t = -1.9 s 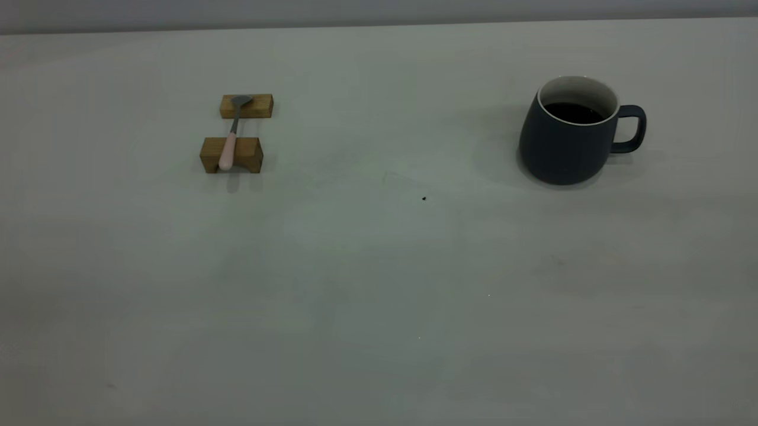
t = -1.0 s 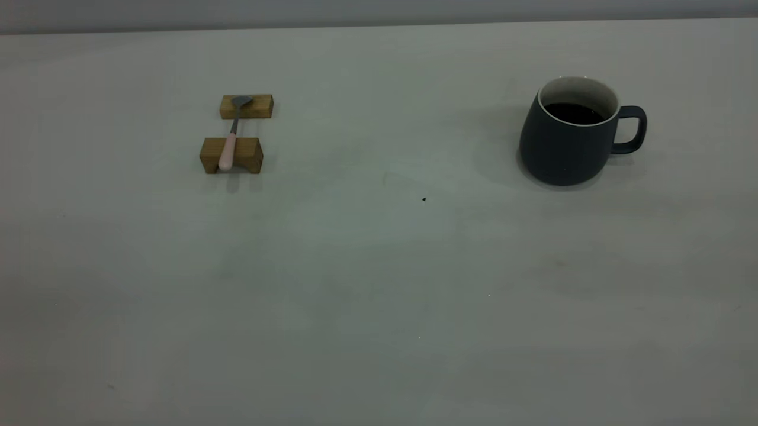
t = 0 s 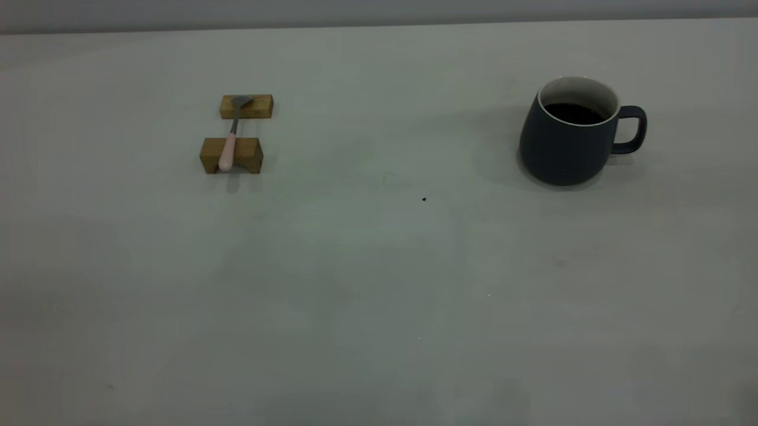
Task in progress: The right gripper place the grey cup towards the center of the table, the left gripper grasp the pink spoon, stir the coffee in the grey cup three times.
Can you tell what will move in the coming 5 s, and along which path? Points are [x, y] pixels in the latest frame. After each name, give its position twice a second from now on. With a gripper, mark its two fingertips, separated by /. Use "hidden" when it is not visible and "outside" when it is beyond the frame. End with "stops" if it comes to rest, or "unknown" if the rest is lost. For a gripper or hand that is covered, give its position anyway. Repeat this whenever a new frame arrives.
grey cup of coffee: [576, 130] [576, 130] [576, 130] [576, 130] [571, 131] [539, 135] [508, 139] [462, 150] [430, 157] stops
robot's right gripper: outside outside [703, 101]/[735, 56] [674, 123]/[687, 77] [642, 145]/[648, 98] [610, 148]/[614, 114] [555, 149]/[557, 136] [486, 166]/[489, 152] [465, 173]/[477, 141] outside outside

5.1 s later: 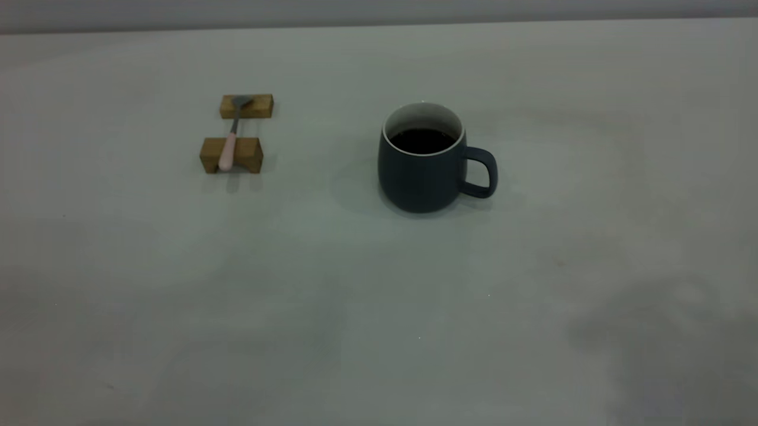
robot's left gripper: outside outside outside outside outside outside outside [52, 80]/[125, 77] [178, 144]/[235, 144] [209, 175]/[251, 173] [233, 170]/[247, 168]

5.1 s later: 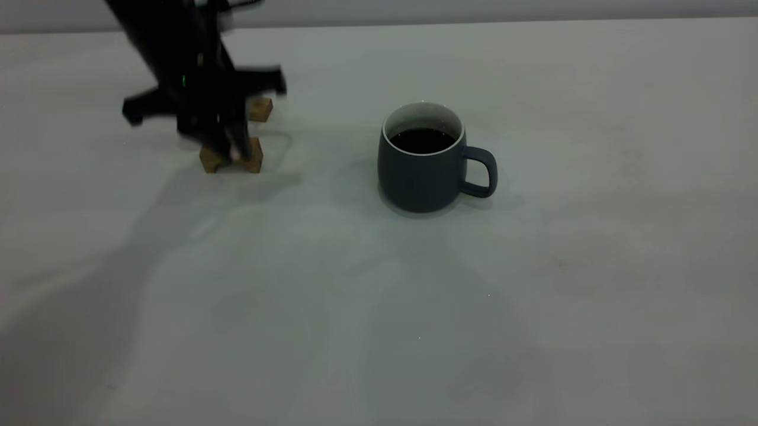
pink-handled spoon: [240, 125] [335, 77] [408, 50] [410, 93] [446, 96] [438, 107] [434, 101] [440, 104] [450, 95] [446, 109] [439, 127]
robot's left gripper: [235, 157]/[249, 154] outside outside [435, 70]/[436, 60] [466, 64]/[466, 53] [445, 89]/[445, 79] [457, 65]/[457, 55] [430, 93]/[432, 83] [461, 67]/[461, 55] [443, 106]/[444, 97] [427, 97]/[428, 86]

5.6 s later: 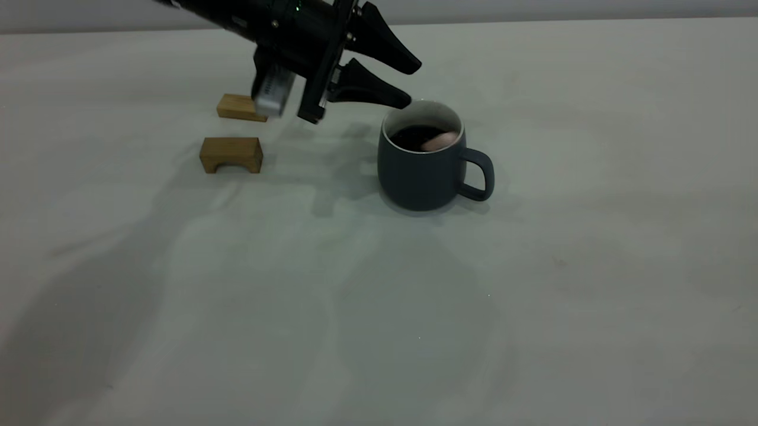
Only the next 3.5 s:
robot's left gripper: [408, 115]/[418, 79] [280, 3]/outside outside outside outside outside outside outside

